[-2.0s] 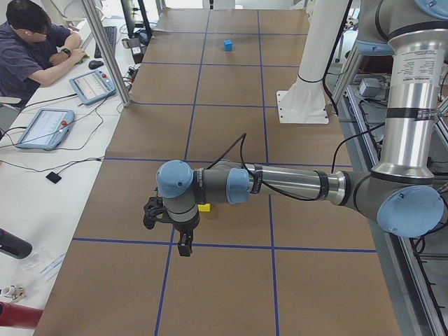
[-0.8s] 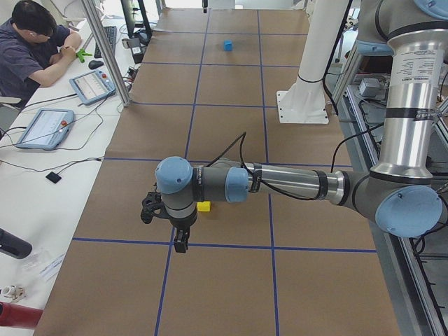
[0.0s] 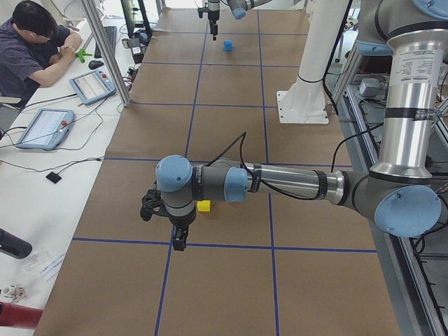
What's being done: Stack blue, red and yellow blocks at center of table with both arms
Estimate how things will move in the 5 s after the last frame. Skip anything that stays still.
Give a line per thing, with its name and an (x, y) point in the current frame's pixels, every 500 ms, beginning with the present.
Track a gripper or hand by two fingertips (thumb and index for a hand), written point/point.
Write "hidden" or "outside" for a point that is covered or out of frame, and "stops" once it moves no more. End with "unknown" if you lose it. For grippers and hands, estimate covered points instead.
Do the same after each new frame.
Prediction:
blue block: (227, 45) (228, 46) (228, 46) (220, 47) (205, 47) (203, 62) (208, 83) (212, 104) stops
robot's left gripper: (183, 246)/(189, 220) (182, 245)/(189, 219) (182, 244)/(189, 218) (181, 242)/(188, 217) (181, 242)/(189, 217) (181, 241)/(189, 216) (181, 238)/(189, 214) (182, 239)/(189, 215) (182, 239)/(189, 215) (181, 238)/(189, 214) (179, 234)/(188, 210)
robot's right gripper: (218, 44)/(216, 38) (223, 46)/(220, 40) (226, 50)/(224, 44) (227, 50)/(226, 47) (211, 50)/(210, 46) (190, 65)/(189, 61) (198, 91)/(198, 86) (209, 109)/(209, 103) (210, 108)/(210, 102) (208, 104)/(209, 97) (205, 85)/(207, 77)

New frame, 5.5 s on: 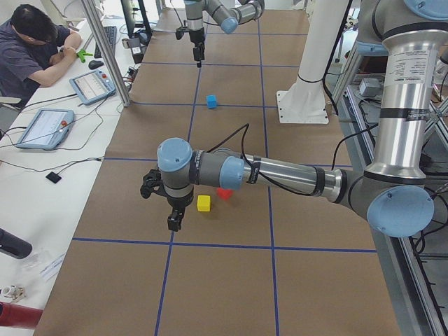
red block: (225, 190) (225, 190) (225, 190) (225, 190) (225, 190) (224, 190) (224, 189) (220, 163) (215, 132) (211, 101) (208, 93)
robot's left gripper: (175, 217)/(186, 195) (185, 181)/(190, 162) (214, 184)/(209, 165) (223, 190)/(213, 175) (229, 193)/(219, 179) (229, 196)/(219, 182) (225, 197)/(218, 188) (226, 190)/(220, 182) (217, 147)/(214, 140) (210, 104)/(209, 98) (203, 96)/(203, 91)
robot's right gripper: (199, 53)/(201, 47) (200, 31)/(199, 25) (201, 29)/(200, 22) (201, 29)/(200, 23) (201, 30)/(200, 23) (201, 29)/(200, 23) (201, 29)/(199, 22) (200, 28)/(199, 22) (201, 28)/(200, 21) (201, 24)/(200, 18) (201, 21)/(201, 14)

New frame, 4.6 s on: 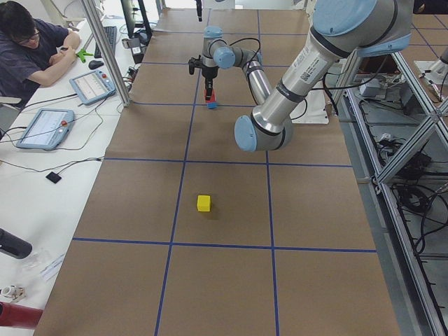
hand on the left: (55, 56)/(51, 62) (51, 57)/(50, 62) (47, 58)/(48, 62) outside outside outside outside (35, 54)/(41, 55) (34, 53)/(39, 55) (32, 51)/(37, 54) (31, 50)/(35, 50)
hand on the right: (66, 50)/(70, 48) (64, 52)/(69, 53) (61, 55)/(67, 59) (51, 66)/(58, 69) (42, 76)/(48, 80) (37, 83)/(42, 85) stops
robot's left gripper: (208, 102)/(208, 96) (203, 96)/(203, 90) (208, 96)/(206, 91) (209, 98)/(208, 92) (209, 98)/(208, 93) (209, 99)/(208, 93) (211, 99)/(208, 90) (209, 94)/(206, 84) (200, 102)/(200, 91) (196, 156)/(198, 142) (202, 191)/(205, 175)

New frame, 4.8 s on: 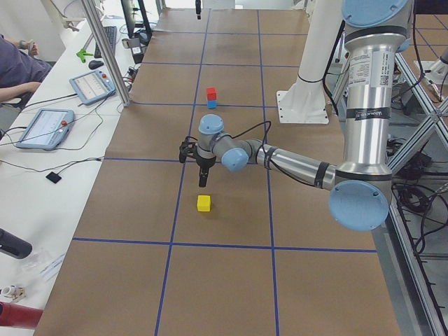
yellow block: (204, 203) (204, 203) (204, 203) (204, 204) (204, 204) (204, 204) (204, 201) (204, 198) (200, 180) (194, 147) (196, 118)
hand on the left: (31, 50)/(36, 54) (30, 49)/(34, 42) (29, 50)/(34, 42) (29, 51)/(33, 43) (29, 52)/(33, 43) (29, 52)/(33, 43) (30, 52)/(33, 44) (30, 52)/(33, 44) (30, 52)/(34, 44) (30, 52)/(34, 44) (32, 52)/(38, 46)
robot's left gripper: (201, 184)/(203, 168) (202, 201)/(205, 184) (200, 211)/(203, 193) (198, 216)/(202, 199) (198, 215)/(201, 197) (198, 213)/(201, 197) (198, 214)/(201, 198) (199, 211)/(201, 200) (200, 194)/(202, 184) (187, 147)/(189, 138) (192, 92)/(191, 85)

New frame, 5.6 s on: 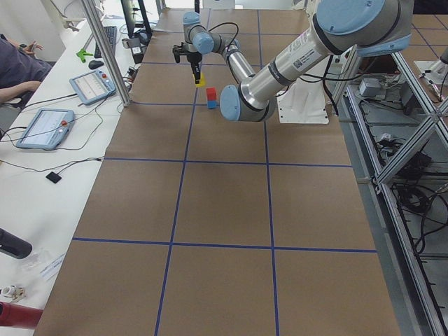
yellow block: (200, 80) (203, 83) (206, 85) (208, 86) (210, 86) (211, 86) (211, 86) (211, 86) (211, 86) (211, 86) hidden
hand on the left: (34, 53)/(42, 48) (43, 58)/(51, 54) (51, 62)/(60, 60) (51, 62)/(60, 60) (52, 62)/(60, 60) (53, 62)/(60, 60) (51, 59)/(58, 58) (49, 57)/(55, 57) (38, 51)/(43, 49) (25, 45)/(31, 41) (25, 45)/(31, 41)
robot's left gripper: (197, 84)/(196, 78) (199, 89)/(197, 83) (203, 91)/(201, 85) (206, 90)/(205, 84) (209, 91)/(207, 85) (209, 91)/(208, 85) (209, 91)/(208, 85) (210, 91)/(207, 83) (210, 87)/(208, 76) (211, 99)/(210, 86) (183, 148)/(191, 135)

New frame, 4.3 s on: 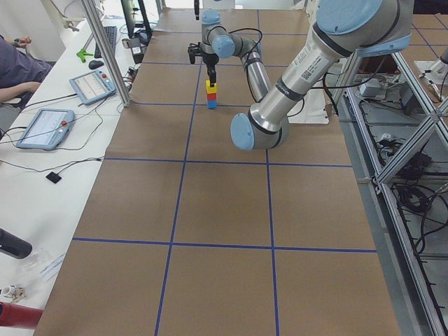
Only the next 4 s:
robot's left gripper: (212, 87)/(209, 75) (197, 126)/(201, 113) (169, 186)/(180, 170) (167, 243)/(180, 222) (172, 240)/(183, 218) (193, 233)/(199, 209) (197, 240)/(202, 216) (187, 241)/(193, 217) (185, 242)/(191, 218)
robot's right gripper: (198, 22)/(198, 15) (200, 20)/(200, 14) (202, 11)/(203, 7) (204, 10)/(206, 6) (206, 8)/(208, 4) (207, 6)/(210, 1) (211, 4)/outside stops

